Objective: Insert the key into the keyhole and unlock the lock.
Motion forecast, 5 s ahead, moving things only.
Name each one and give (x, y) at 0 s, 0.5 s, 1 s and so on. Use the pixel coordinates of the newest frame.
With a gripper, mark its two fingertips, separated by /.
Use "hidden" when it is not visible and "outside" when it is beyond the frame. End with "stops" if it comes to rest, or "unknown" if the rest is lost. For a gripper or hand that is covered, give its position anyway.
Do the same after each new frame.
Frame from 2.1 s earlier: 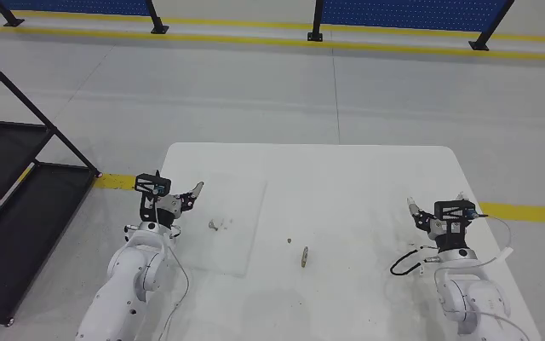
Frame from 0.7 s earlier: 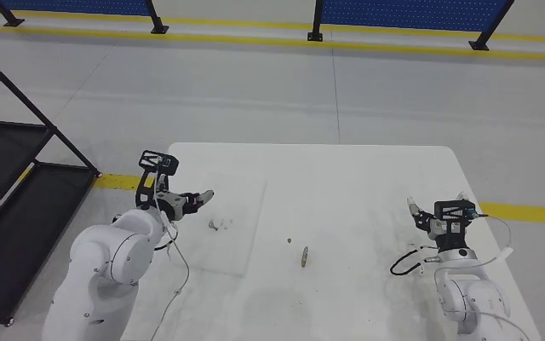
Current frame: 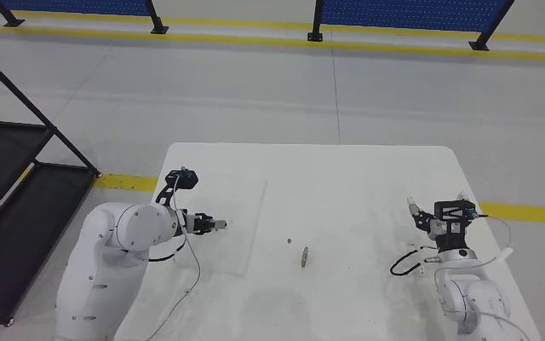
small silver key: hidden hidden hidden hidden hidden (212, 223) (212, 212) (206, 207) (193, 201) stops
left gripper: (227, 224)/(186, 219) (230, 223)/(192, 219) (224, 225)/(195, 222) (220, 225)/(201, 223) (215, 225)/(206, 224) (212, 222)/(209, 221) (211, 212)/(208, 213) (203, 207)/(202, 209) (190, 202)/(189, 204) stops
right gripper: (409, 198)/(462, 193) (409, 198)/(462, 193) (409, 198)/(462, 193) (409, 198)/(462, 193) (409, 198)/(462, 193) (409, 198)/(462, 193) (409, 198)/(462, 193) (409, 198)/(462, 193) (409, 198)/(462, 193) (391, 197)/(441, 184) (363, 206)/(409, 191)

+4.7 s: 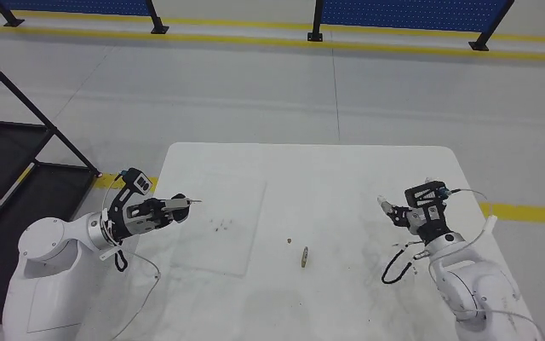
right gripper: (379, 197)/(427, 178) (352, 211)/(396, 199) (326, 226)/(365, 219) (311, 237)/(348, 232) (305, 244)/(340, 240) (297, 253)/(331, 249) (289, 263)/(322, 257) (288, 266)/(318, 259) (293, 262)/(314, 258) (299, 257)/(308, 255) (302, 247)/(307, 248)

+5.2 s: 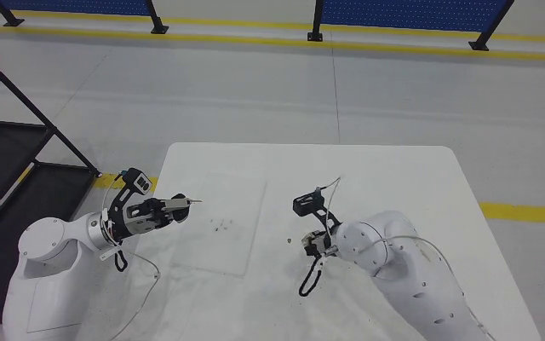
small silver key: (192, 201) (192, 201) (192, 201) (198, 203) (204, 204) (209, 205) (244, 220) (253, 221) (254, 220) (260, 219) (265, 219)
brass padlock: (307, 242) (302, 229) (301, 232) (301, 222) (302, 212) (303, 202) (297, 213) (293, 217) stops
left gripper: (189, 202)/(188, 205) (189, 202)/(188, 205) (189, 202)/(188, 205) (195, 203)/(194, 206) (200, 204)/(200, 207) (206, 205)/(205, 208) (240, 220)/(239, 223) (250, 221)/(249, 223) (250, 220)/(250, 222) (257, 219)/(256, 221) (262, 219)/(261, 221)
right gripper: (303, 241)/(308, 242) (297, 228)/(301, 232) (295, 230)/(299, 234) (296, 220)/(298, 226) (297, 210)/(297, 217) (298, 199)/(296, 208) (292, 211)/(290, 218) (288, 216)/(286, 223) stops

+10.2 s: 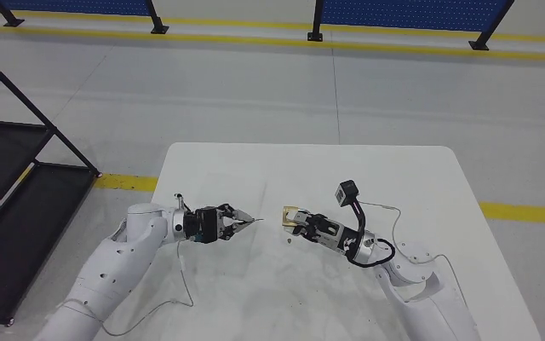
small silver key: (255, 220) (256, 220) (257, 220) (257, 220) (254, 223) (252, 231) (256, 234) (258, 230) stops
brass padlock: (292, 217) (292, 217) (292, 217) (292, 217) (291, 220) (289, 225) (285, 226) (282, 225) stops
left gripper: (254, 221)/(254, 219) (254, 221)/(254, 219) (254, 222)/(254, 219) (253, 221)/(254, 220) (250, 223)/(250, 222) (248, 231)/(248, 229) (252, 234)/(253, 232) (254, 230)/(255, 228) stops
right gripper: (287, 215)/(285, 223) (287, 215)/(285, 223) (287, 215)/(285, 223) (287, 215)/(285, 223) (286, 218)/(285, 226) (284, 224)/(283, 231) (280, 224)/(279, 230) (277, 223)/(276, 228) stops

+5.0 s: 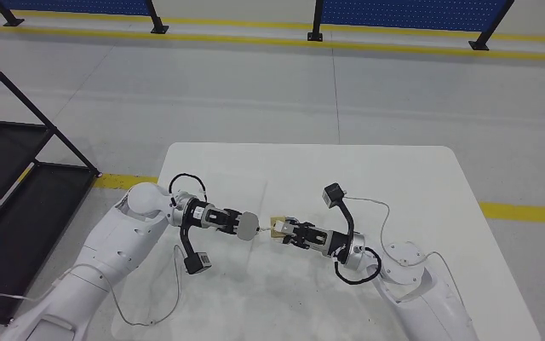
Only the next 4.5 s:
left gripper: (258, 229)/(259, 228) (259, 229)/(260, 228) (261, 229)/(262, 228) (263, 229)/(264, 227) (266, 228)/(266, 225) (260, 231)/(256, 212) (248, 238)/(246, 192) (252, 239)/(252, 185) (257, 235)/(261, 179) (253, 231)/(257, 186)

